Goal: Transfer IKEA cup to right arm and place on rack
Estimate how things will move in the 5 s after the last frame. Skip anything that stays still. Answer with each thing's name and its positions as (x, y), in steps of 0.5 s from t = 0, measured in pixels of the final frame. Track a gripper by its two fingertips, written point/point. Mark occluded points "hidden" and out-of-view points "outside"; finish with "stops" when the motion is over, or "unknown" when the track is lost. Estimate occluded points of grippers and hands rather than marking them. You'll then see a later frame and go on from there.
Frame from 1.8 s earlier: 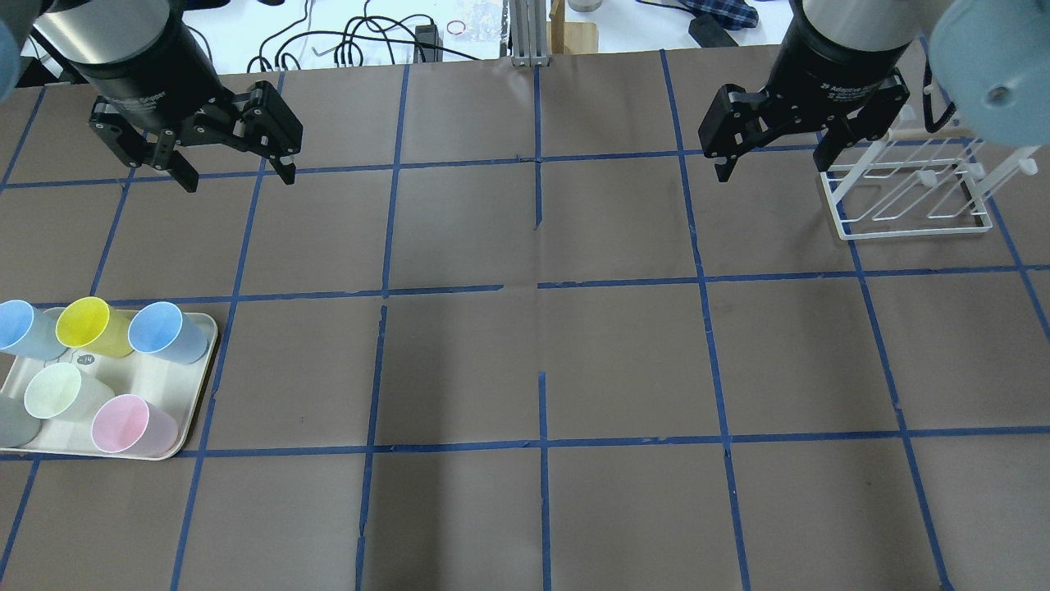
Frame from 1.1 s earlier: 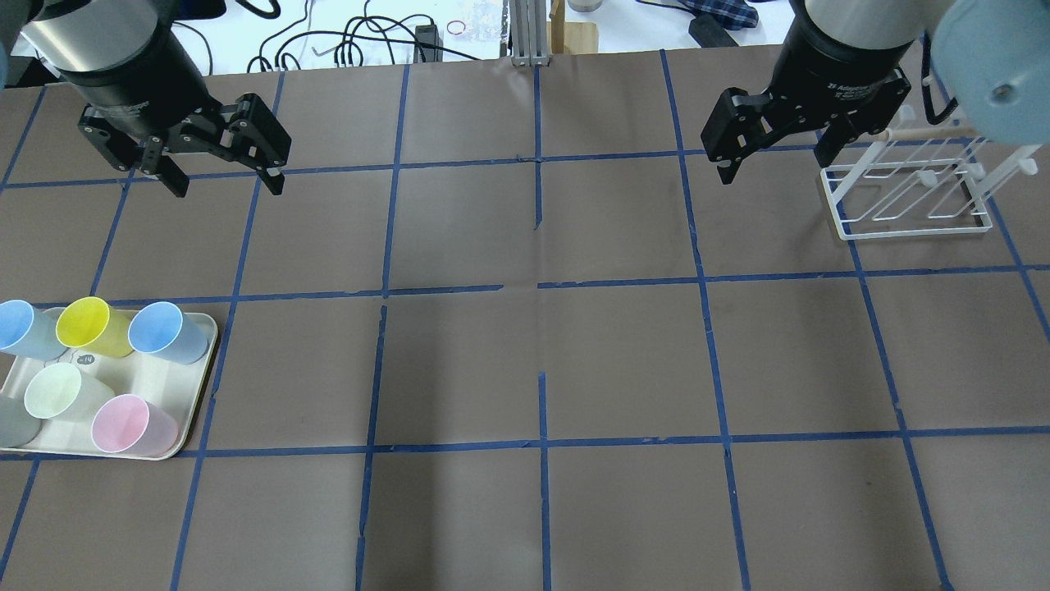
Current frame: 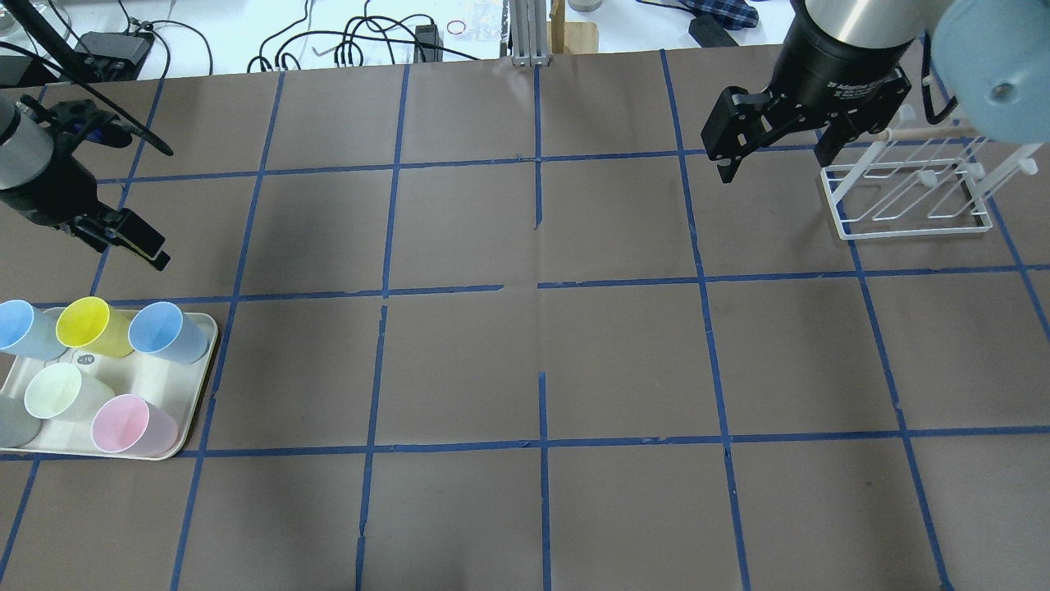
light blue plastic cup: (169, 333) (169, 333) (169, 333) (169, 333) (169, 333) (148, 315) (136, 289) (286, 261) (444, 232) (543, 193) (632, 172)
robot's left gripper: (111, 256)/(163, 273) (104, 283)/(152, 300) (117, 293)/(156, 316) (130, 300)/(166, 322) (150, 319)/(167, 329) (149, 319)/(151, 320) (136, 277)/(137, 277) (265, 255)/(266, 254) (432, 251)/(433, 249) (552, 214)/(552, 212) (630, 204)/(629, 202)
robot's right gripper: (725, 175)/(815, 161) (725, 175)/(814, 162) (725, 175)/(815, 162) (726, 175)/(816, 161) (727, 175)/(817, 162) (728, 174)/(818, 161) (758, 157)/(849, 157) (779, 149)/(864, 170) (771, 137)/(841, 184) (748, 121)/(805, 190) (728, 86)/(775, 177)

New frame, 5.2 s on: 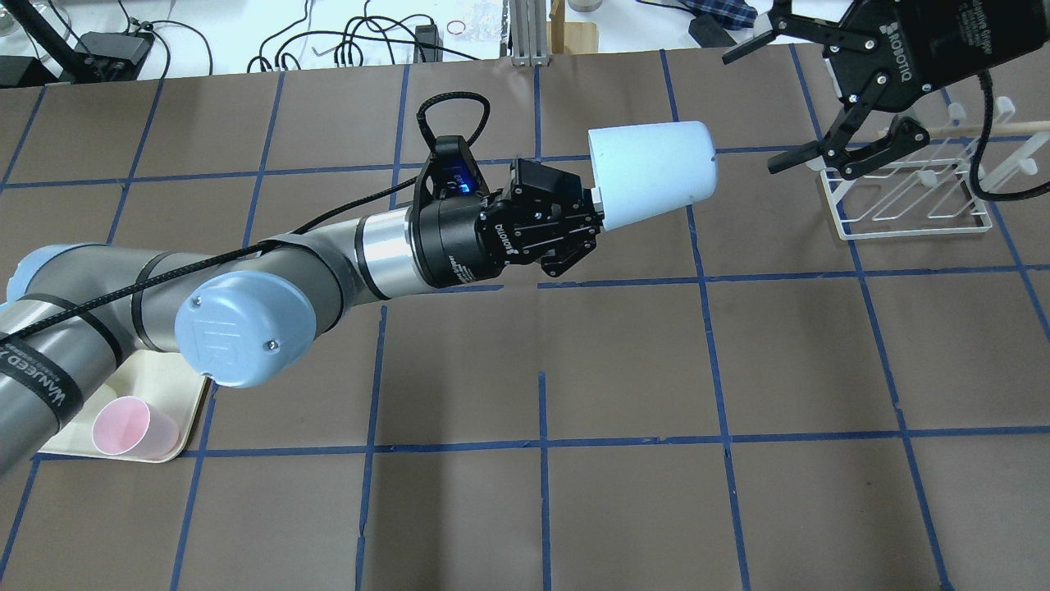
robot's right gripper: (724, 64)/(765, 165) (726, 56)/(761, 163) (743, 85)/(777, 185) (733, 74)/(762, 173) (702, 87)/(733, 185) (685, 100)/(717, 195) (669, 106)/(703, 201) (669, 109)/(704, 206) (668, 113)/(704, 210) (663, 128)/(690, 201) (662, 127)/(687, 197)

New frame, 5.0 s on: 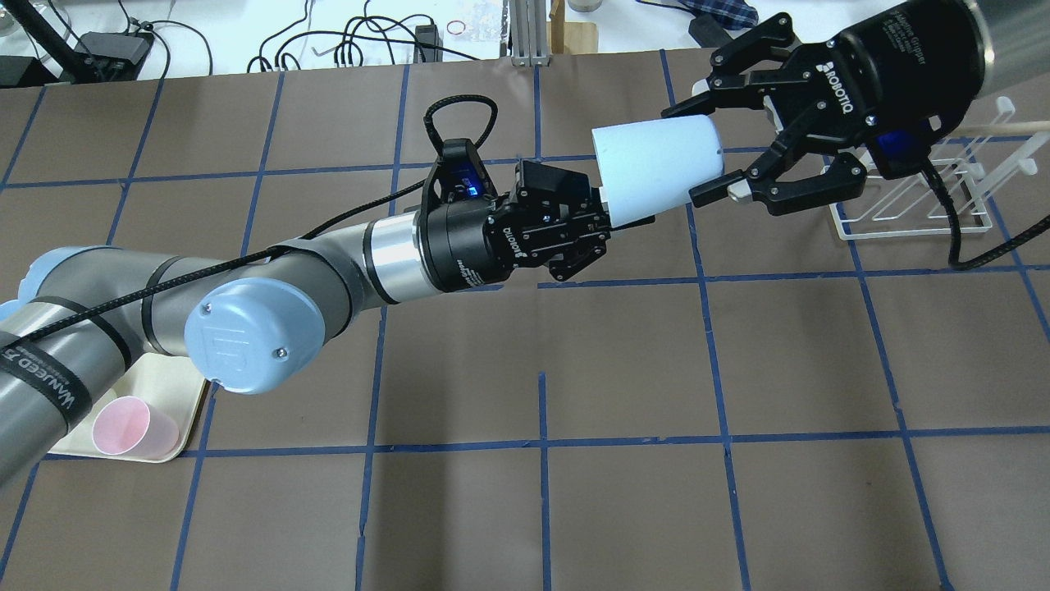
light blue plastic cup: (656, 166) (660, 159) (678, 151) (768, 178) (850, 183) (899, 177) (930, 167) (955, 160) (942, 166) (915, 191) (913, 192)
robot's left gripper: (656, 209)/(654, 197) (642, 222)/(632, 171) (549, 233)/(540, 167) (474, 298)/(494, 262) (390, 305)/(433, 290) (321, 256)/(386, 252) (278, 196)/(361, 189) (249, 189)/(337, 177) (243, 188)/(332, 180) (204, 178)/(291, 178) (194, 184)/(280, 181)
robot's right gripper: (662, 127)/(687, 198) (667, 116)/(692, 186) (703, 117)/(730, 185) (766, 140)/(806, 197) (838, 154)/(893, 189) (890, 157)/(948, 169) (941, 146)/(998, 147) (937, 144)/(991, 144) (922, 153)/(974, 152) (906, 160)/(960, 160) (908, 141)/(981, 140)

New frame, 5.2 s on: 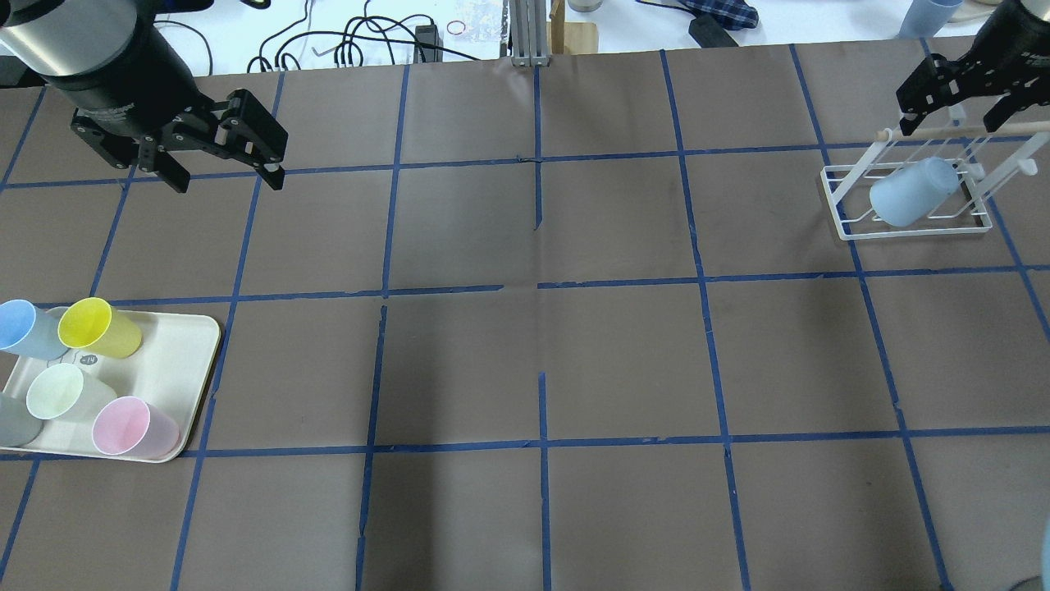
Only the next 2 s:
robot's right gripper: (906, 128)/(984, 125) (840, 95)/(927, 84) (734, 141)/(827, 125) (702, 205)/(795, 190) (698, 199)/(789, 183)

